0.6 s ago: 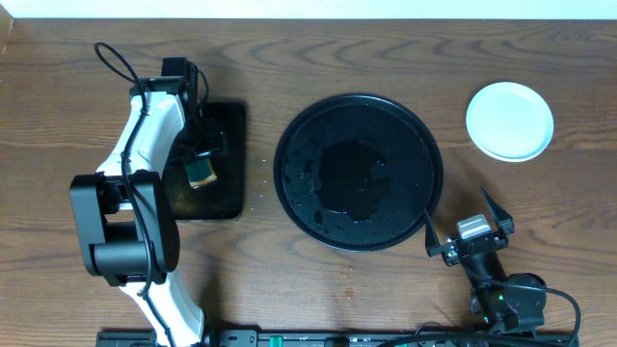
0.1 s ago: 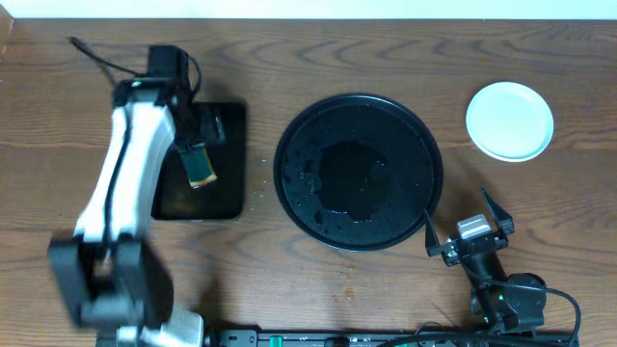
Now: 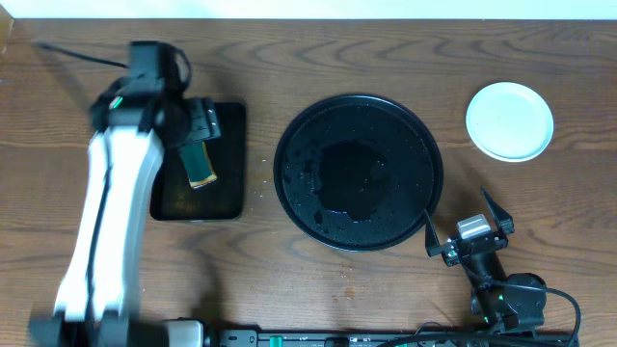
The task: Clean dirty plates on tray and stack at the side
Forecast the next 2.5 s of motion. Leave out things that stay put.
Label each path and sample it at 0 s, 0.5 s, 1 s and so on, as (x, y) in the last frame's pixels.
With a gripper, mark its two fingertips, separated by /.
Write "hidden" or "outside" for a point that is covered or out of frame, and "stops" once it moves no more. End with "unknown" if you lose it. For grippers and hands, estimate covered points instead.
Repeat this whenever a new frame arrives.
robot's left gripper: (166, 128)/(208, 118) (103, 174)/(162, 165) (134, 240)/(184, 234) (149, 182)/(191, 181) (177, 200)/(213, 193) (177, 200)/(213, 193)

